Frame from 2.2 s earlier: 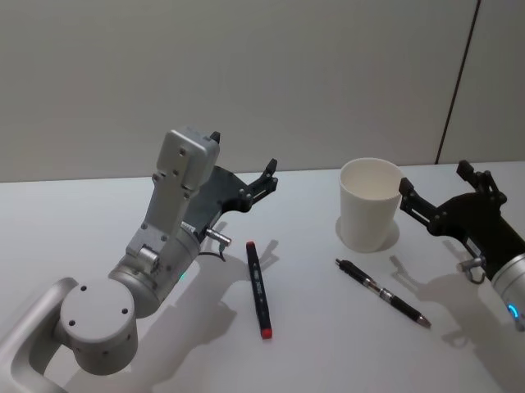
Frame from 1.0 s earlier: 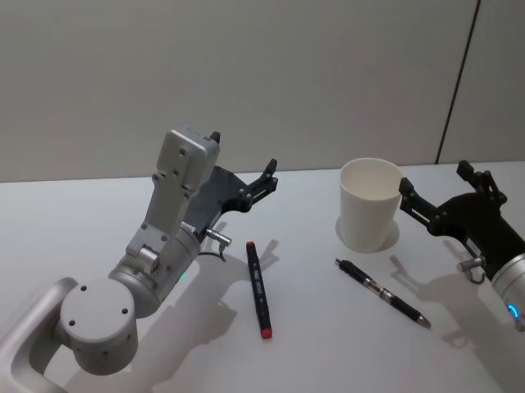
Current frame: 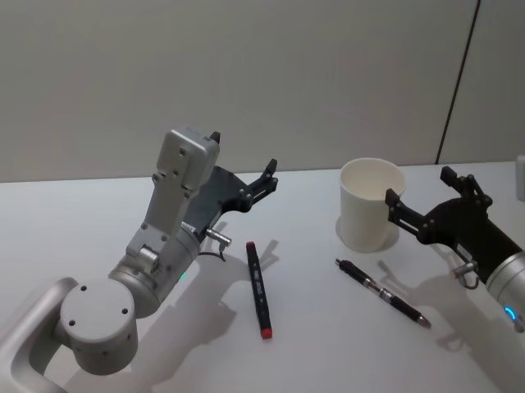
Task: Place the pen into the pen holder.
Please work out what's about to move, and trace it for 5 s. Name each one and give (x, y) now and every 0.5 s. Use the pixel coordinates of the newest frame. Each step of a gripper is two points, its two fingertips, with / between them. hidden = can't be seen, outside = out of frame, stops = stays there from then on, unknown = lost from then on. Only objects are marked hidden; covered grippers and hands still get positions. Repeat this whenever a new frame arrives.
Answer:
robot's right gripper: (389, 193)/(442, 170) (397, 219)/(449, 193) (389, 255)/(435, 224) (372, 286)/(413, 253) (363, 296)/(403, 262) (360, 299)/(400, 265) (358, 301)/(397, 269) (358, 301)/(395, 271) (359, 301)/(393, 273) (359, 297)/(389, 273) (360, 293)/(386, 272)

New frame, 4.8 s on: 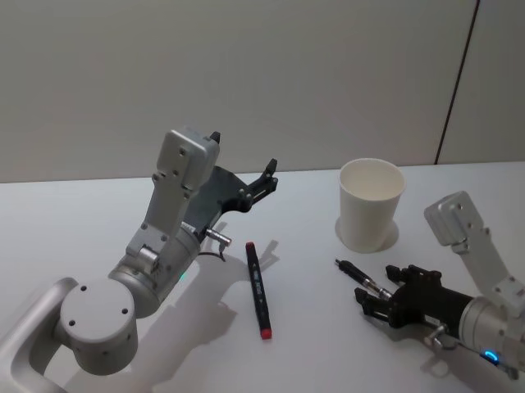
black and silver ballpoint pen: (383, 293) (383, 293) (383, 293) (380, 290) (370, 279) (364, 252) (366, 212) (374, 164) (379, 129) (381, 117) (377, 115)
robot's right gripper: (359, 294)/(387, 272) (361, 291)/(384, 273) (371, 286)/(378, 280) (372, 285)/(377, 281) (357, 275)/(362, 270) (352, 251)/(357, 246) (362, 215)/(368, 210) (371, 164)/(377, 158) (376, 131)/(383, 126) (378, 119)/(385, 114) (374, 117)/(381, 112)

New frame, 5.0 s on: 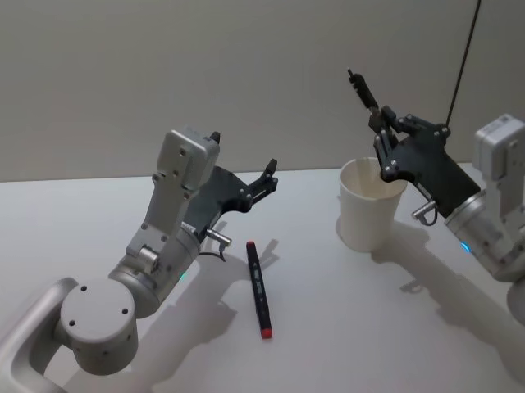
black and silver ballpoint pen: (377, 115) (363, 125) (352, 135) (364, 179) stops
robot's right gripper: (374, 117)/(381, 112) (360, 127)/(366, 122) (348, 136)/(354, 132) (332, 145)/(357, 127) (323, 151)/(368, 119) (331, 139)/(379, 109) (338, 137)/(387, 107) (362, 147)/(414, 122) (388, 164)/(442, 144) (403, 181)/(459, 163) (404, 182)/(460, 164)

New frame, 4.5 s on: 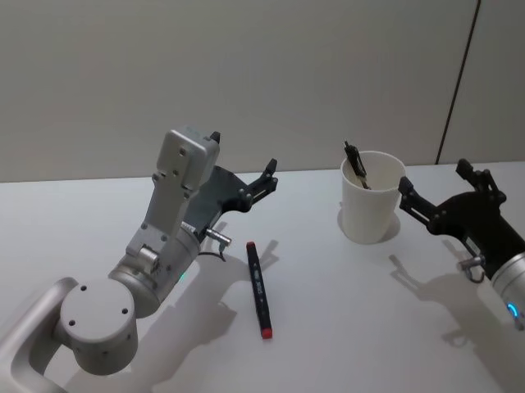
robot's left gripper: (218, 138)/(270, 165) (218, 138)/(270, 165) (221, 149)/(273, 176) (227, 177)/(278, 204) (236, 210)/(286, 237) (244, 240)/(292, 266) (241, 258)/(290, 283) (243, 268)/(292, 292) (248, 273)/(296, 298) (244, 276)/(293, 298) (240, 278)/(290, 299)

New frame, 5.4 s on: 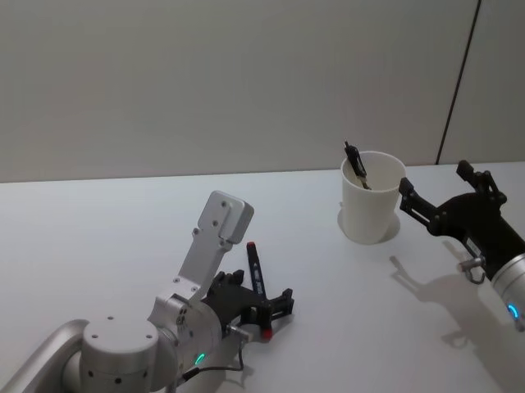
black marker with red ends: (258, 290) (262, 291) (263, 288) (261, 280) (250, 244) (253, 195) (275, 165) (313, 168) (339, 179) (348, 183) (350, 184)
robot's left gripper: (241, 280)/(287, 299) (251, 284)/(276, 295) (258, 289)/(268, 293) (257, 284)/(267, 288) (246, 247)/(256, 251) (244, 201)/(254, 204) (267, 170)/(277, 175) (306, 173)/(314, 179) (333, 184)/(341, 191) (342, 185)/(349, 193) (344, 186)/(352, 194)

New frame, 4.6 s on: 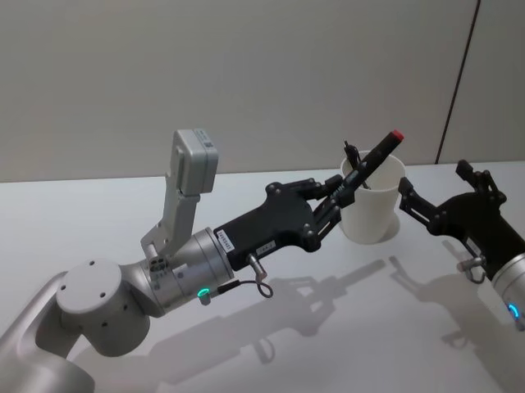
robot's right gripper: (403, 181)/(459, 164) (407, 177)/(460, 162) (416, 186)/(464, 175) (407, 194)/(445, 186) (388, 189)/(422, 185) (374, 177)/(407, 178) (362, 161)/(394, 169) (352, 156)/(382, 171) (346, 157)/(375, 174) (351, 153)/(381, 170) (354, 153)/(386, 168)

